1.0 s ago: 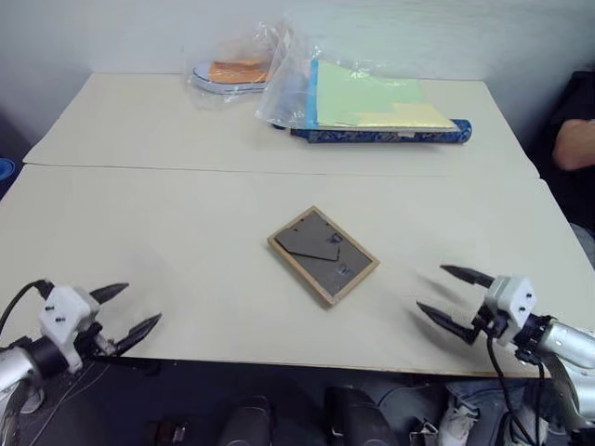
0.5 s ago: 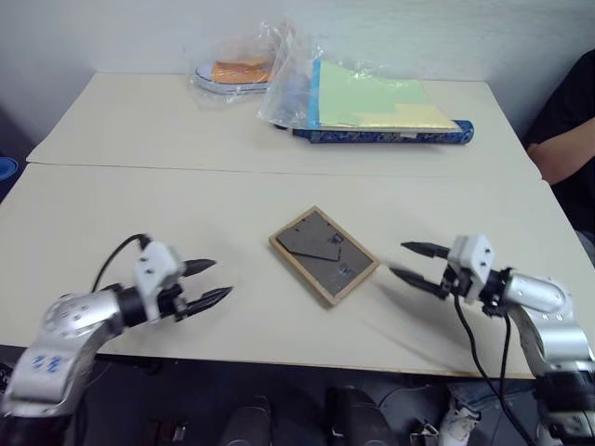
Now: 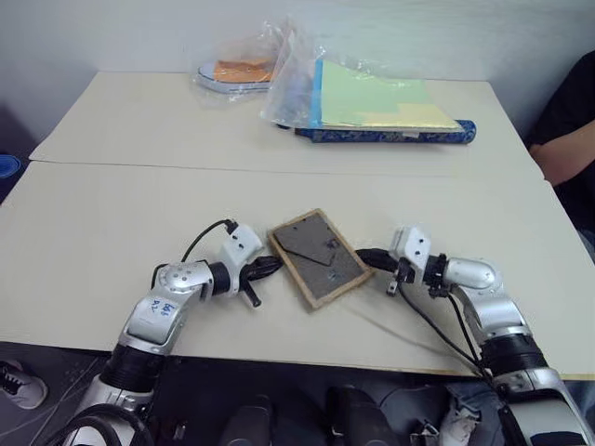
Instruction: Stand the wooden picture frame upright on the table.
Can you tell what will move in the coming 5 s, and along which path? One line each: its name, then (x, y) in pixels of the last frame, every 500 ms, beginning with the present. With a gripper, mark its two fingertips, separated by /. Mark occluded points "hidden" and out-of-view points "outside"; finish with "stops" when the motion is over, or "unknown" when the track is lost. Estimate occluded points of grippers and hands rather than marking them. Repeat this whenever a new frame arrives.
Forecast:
wooden picture frame: (320, 257) (316, 261) (316, 261) (317, 259) (320, 250) (323, 242) (322, 241) (307, 248) (311, 250) (317, 249) (339, 226)
left gripper: (281, 259)/(283, 264) (274, 260)/(275, 262) (266, 278)/(269, 274) (292, 269)/(298, 265) (297, 268)/(303, 265) (302, 266)/(308, 265) (301, 267)/(307, 265) (287, 267)/(292, 264) (289, 264)/(295, 257) (286, 262)/(292, 248) (209, 238)/(218, 240)
right gripper: (355, 251)/(355, 256) (349, 273)/(349, 277) (356, 278)/(356, 281) (352, 275)/(351, 281) (350, 246)/(342, 265) (347, 218)/(333, 249) (340, 214)/(321, 254) (376, 206)/(360, 258) (362, 222)/(355, 267) (344, 231)/(341, 257) (347, 232)/(339, 246)

